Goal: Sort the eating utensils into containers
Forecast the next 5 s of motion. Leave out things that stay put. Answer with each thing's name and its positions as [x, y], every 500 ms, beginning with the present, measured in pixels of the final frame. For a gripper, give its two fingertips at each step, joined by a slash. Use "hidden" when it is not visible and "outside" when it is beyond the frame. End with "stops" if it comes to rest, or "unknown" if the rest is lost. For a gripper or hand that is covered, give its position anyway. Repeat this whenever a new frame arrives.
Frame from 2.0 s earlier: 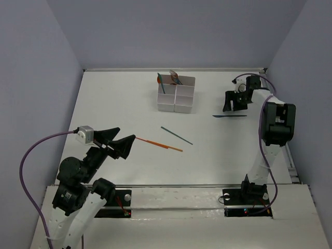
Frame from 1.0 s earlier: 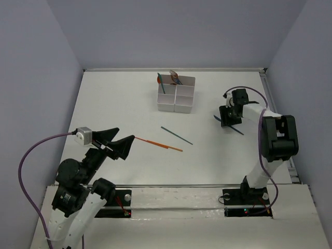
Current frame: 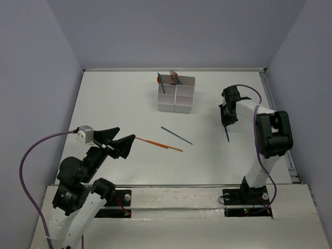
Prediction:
dark blue plastic knife: [225, 125] [220, 122] [183, 85] [160, 74] [160, 79] [162, 92] stops
teal chopstick: [177, 135] [177, 135] [177, 135] [177, 135] [177, 135] [177, 135] [177, 135] [177, 135] [177, 135] [177, 134] [183, 87]
left gripper: [120, 128]/[135, 135] [121, 128]/[136, 135] [121, 127]/[137, 132] [114, 124]/[131, 126] stops
right gripper: [224, 125]/[226, 125] [219, 122]/[222, 122] [182, 86]/[184, 85] [159, 76]/[161, 74] [159, 80]/[162, 78] [161, 87]/[165, 83] [167, 100]/[172, 99] [170, 125]/[175, 129] [169, 133]/[174, 135] [173, 131]/[175, 130] [181, 85]/[183, 83]

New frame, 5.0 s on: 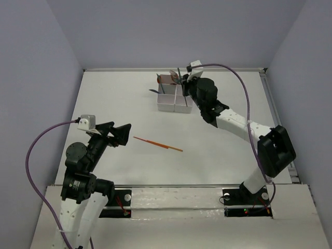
teal chopstick: [183, 87] [183, 83] [184, 87] [176, 101] stops
yellow-orange chopstick: [165, 146] [165, 146] [165, 146] [165, 146] [165, 146] [165, 146] [164, 143] [163, 137] [169, 101] [180, 83] [182, 84]
right gripper: [181, 85]/[183, 83] [182, 80]/[184, 78] [184, 80]/[187, 78] [183, 82]/[188, 79] [170, 124]/[176, 129] [174, 146]/[180, 150] [171, 146]/[175, 150] [168, 143]/[171, 143] [171, 109]/[174, 108] [181, 94]/[183, 92] [183, 95]/[185, 93]

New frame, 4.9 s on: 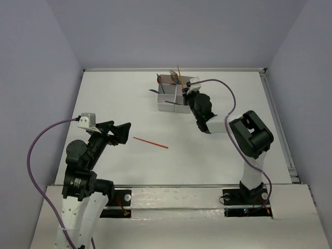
yellow-orange chopstick: [182, 84] [182, 86] [180, 96] [178, 101] stops
red-orange chopstick: [151, 143] [151, 143] [151, 143] [151, 143] [151, 143] [151, 142] [153, 138] [170, 106] [182, 83] [182, 87] [180, 95]
right gripper: [183, 94]/[185, 93] [183, 96]/[186, 95] [183, 95]/[186, 93] [167, 111]/[173, 114] [152, 136]/[159, 142] [151, 144]/[155, 146] [154, 141]/[157, 140] [171, 108]/[173, 107] [181, 83]/[184, 82] [180, 86]/[183, 85] [180, 88]/[190, 86]

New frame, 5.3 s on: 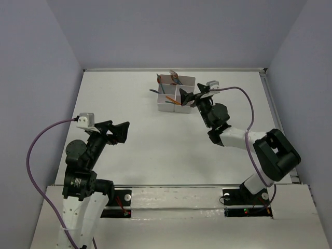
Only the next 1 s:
right gripper: [180, 89]/[198, 84] [198, 107]/[215, 104] [213, 119]/[230, 118]

